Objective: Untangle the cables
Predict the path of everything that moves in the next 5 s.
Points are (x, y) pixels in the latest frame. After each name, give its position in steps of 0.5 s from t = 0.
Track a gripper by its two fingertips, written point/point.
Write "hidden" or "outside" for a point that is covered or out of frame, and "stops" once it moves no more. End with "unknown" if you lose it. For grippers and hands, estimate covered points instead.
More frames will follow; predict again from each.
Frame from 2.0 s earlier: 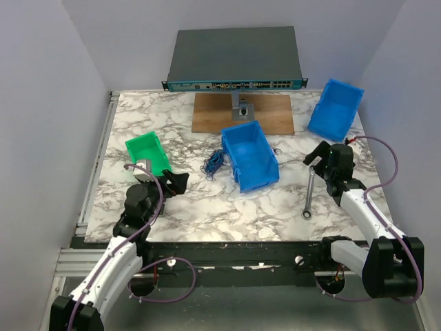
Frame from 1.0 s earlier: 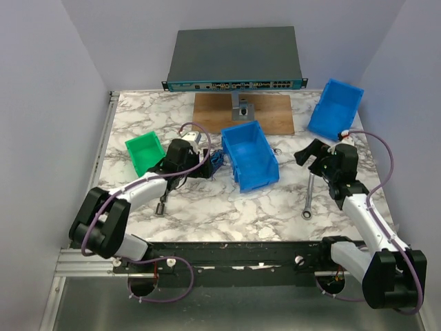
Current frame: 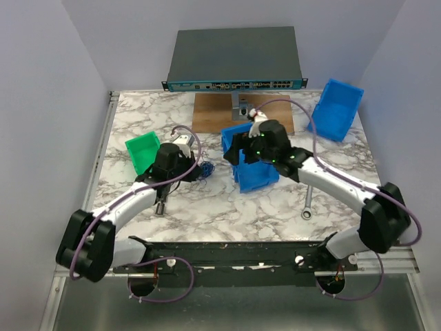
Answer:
tangle of thin blue and dark cables: (204, 170) (196, 176) (199, 176) (205, 180) (211, 189) (211, 189) (211, 189) (214, 189) (218, 188) (226, 182) (221, 183)
blue plastic bin: (249, 156) (249, 156) (286, 154) (289, 155) stops
robot's left gripper: (202, 170)/(202, 170) (194, 176)/(194, 176) (198, 178)/(198, 178) (208, 186)/(208, 186) (199, 184)/(215, 188) (189, 180)/(205, 181) (196, 187)/(207, 187) (203, 185)/(210, 185) (206, 182)/(206, 182) (203, 179)/(203, 179) (206, 183)/(206, 183)
robot's right gripper: (224, 156)/(242, 152) (204, 168)/(221, 162) (223, 160)/(242, 157) (232, 164)/(252, 161) (238, 177)/(257, 176) (218, 187)/(233, 187) (215, 183)/(229, 184) (218, 187)/(219, 187) (234, 180)/(234, 180) (244, 174)/(253, 175) (229, 186)/(246, 184)

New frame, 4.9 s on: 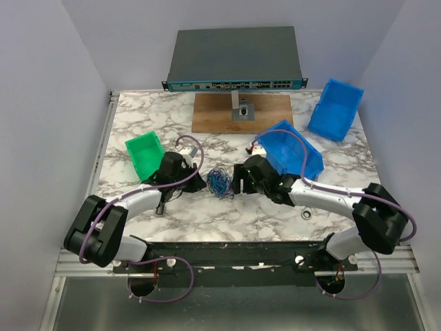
tangle of thin blue and dark cables: (220, 183) (221, 183) (238, 186) (237, 186) (235, 187) (234, 187) (236, 185) (236, 176) (223, 180) (216, 184) (210, 188)
robot's left gripper: (206, 184)/(206, 184) (207, 184)/(207, 184) (202, 179)/(202, 179) (195, 179)/(195, 179) (198, 179)/(212, 181) (215, 182)/(227, 181) (224, 182)/(224, 182) (204, 176)/(204, 176) (196, 182)/(196, 182) (189, 184)/(204, 183) (194, 163)/(212, 165)
robot's right gripper: (232, 185)/(249, 183) (221, 186)/(234, 183) (254, 185)/(255, 185) (248, 181)/(267, 180) (239, 180)/(256, 177) (232, 181)/(243, 179) (246, 180)/(246, 179) (262, 168)/(263, 168) (260, 174)/(279, 177) (243, 183)/(262, 181) (229, 189)/(248, 187)

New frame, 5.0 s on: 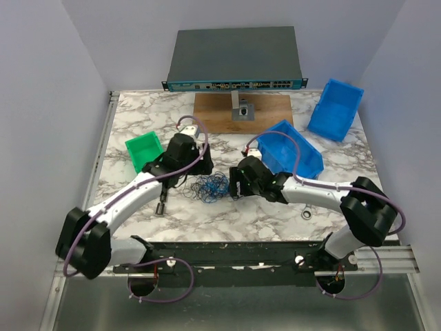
tangle of thin blue and dark cables: (210, 188) (218, 187) (226, 187) (233, 188) (238, 190) (238, 192) (234, 191) (219, 179) (214, 185) (228, 194) (228, 188)
robot's left gripper: (194, 164)/(212, 165) (212, 185)/(212, 185) (192, 173)/(192, 173) (182, 176)/(198, 174) (215, 169)/(232, 175) (238, 189)/(248, 194) (230, 192)/(231, 192) (196, 177)/(196, 177) (200, 177)/(200, 177) (224, 185)/(224, 185) (209, 171)/(209, 171)
robot's right gripper: (229, 189)/(248, 187) (238, 188)/(239, 188) (264, 174)/(265, 174) (258, 179)/(261, 179) (253, 181)/(272, 182) (261, 187)/(281, 190) (266, 189)/(267, 189) (292, 179)/(292, 179) (255, 179)/(273, 179) (229, 192)/(241, 181) (254, 173)/(255, 173)

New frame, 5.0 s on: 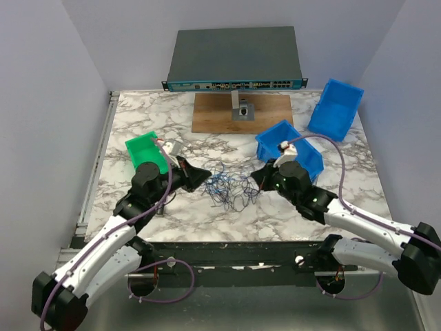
tangle of thin blue and dark cables: (228, 188) (212, 188) (226, 182) (240, 177) (248, 182) (243, 186) (243, 184) (244, 185) (243, 185) (242, 187) (237, 179)
robot's left gripper: (210, 171)/(210, 171) (192, 171)/(192, 171) (230, 177)/(230, 177) (209, 163)/(209, 163) (178, 170)/(178, 170) (174, 167)/(178, 165) (196, 176)/(214, 178) (222, 183)/(237, 187) (229, 185)/(229, 185) (222, 192)/(222, 192) (199, 184)/(199, 184)
robot's right gripper: (253, 173)/(253, 173) (265, 174)/(285, 178) (232, 193)/(244, 179) (252, 168)/(253, 168) (275, 177)/(276, 178) (264, 180)/(275, 181) (252, 187)/(268, 186) (250, 191)/(250, 191) (244, 181)/(262, 179) (243, 173)/(257, 172) (260, 166)/(260, 166)

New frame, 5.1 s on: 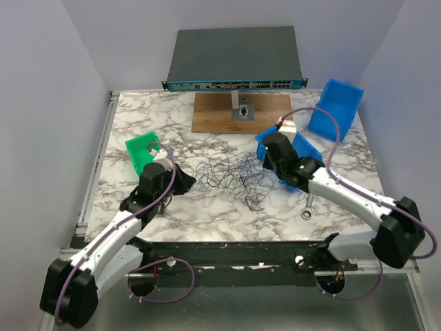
tangle of thin blue and dark cables: (236, 177) (233, 174) (229, 172) (225, 181) (227, 185) (228, 186) (228, 186) (229, 185) (230, 182) (231, 179) (234, 179)
robot's left gripper: (194, 179)/(194, 179) (157, 167)/(157, 167) (152, 153)/(152, 153) (181, 156)/(181, 156) (199, 162)/(199, 162) (203, 167)/(203, 167) (204, 170)/(204, 170) (194, 163)/(205, 171) (191, 157)/(204, 162) (208, 158)/(212, 158) (202, 175)/(202, 175)
robot's right gripper: (268, 156)/(269, 156) (309, 141)/(310, 141) (285, 143)/(286, 143) (236, 172)/(251, 166) (211, 181)/(222, 167) (210, 170)/(218, 157) (207, 166)/(209, 162) (206, 153)/(206, 153) (204, 124)/(204, 124) (211, 109)/(211, 108) (285, 58)/(285, 58)

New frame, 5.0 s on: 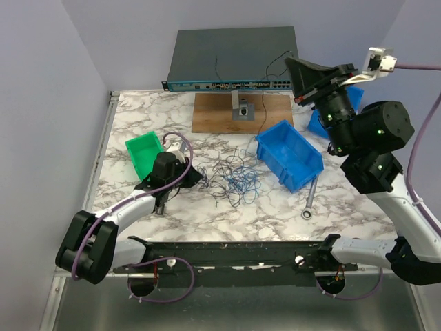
robot's left gripper: (202, 175)/(202, 175) (188, 175)/(188, 175) (186, 172)/(200, 171) (206, 162)/(220, 165) (230, 162)/(236, 164) (235, 149)/(235, 149) (236, 149)/(236, 149) (239, 152)/(239, 152) (239, 153)/(239, 153) (238, 152)/(239, 152) (221, 155)/(235, 163)
robot's right gripper: (288, 57)/(288, 57) (335, 45)/(335, 45) (313, 88)/(314, 88) (293, 98)/(294, 98) (298, 83)/(299, 83) (276, 115)/(276, 115) (247, 154)/(247, 154) (235, 159)/(235, 158) (233, 161)/(235, 159) (232, 158)/(233, 158) (241, 145)/(241, 145)

